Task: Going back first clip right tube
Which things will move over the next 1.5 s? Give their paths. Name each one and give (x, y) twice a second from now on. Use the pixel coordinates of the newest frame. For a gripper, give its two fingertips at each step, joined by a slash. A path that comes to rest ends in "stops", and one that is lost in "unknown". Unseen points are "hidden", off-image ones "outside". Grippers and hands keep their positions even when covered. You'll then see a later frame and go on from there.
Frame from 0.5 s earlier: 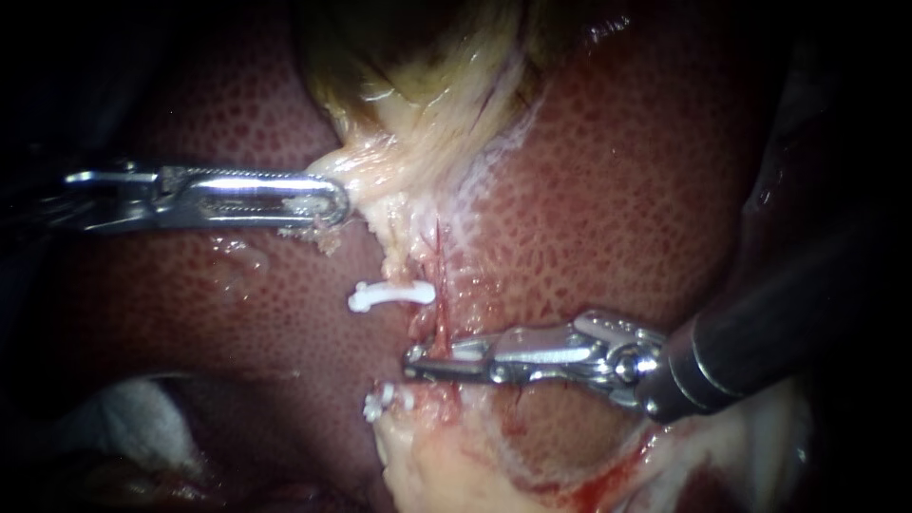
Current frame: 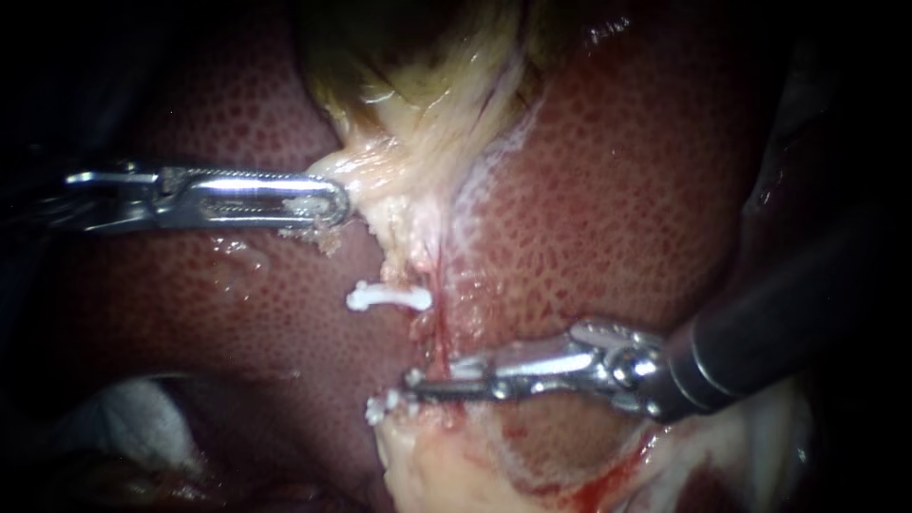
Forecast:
white surgical clip: (446, 383) (450, 359) stops
right gripper: (408, 388)/(410, 375) (422, 383)/(430, 328) (499, 346)/(503, 279) (546, 323)/(547, 249)

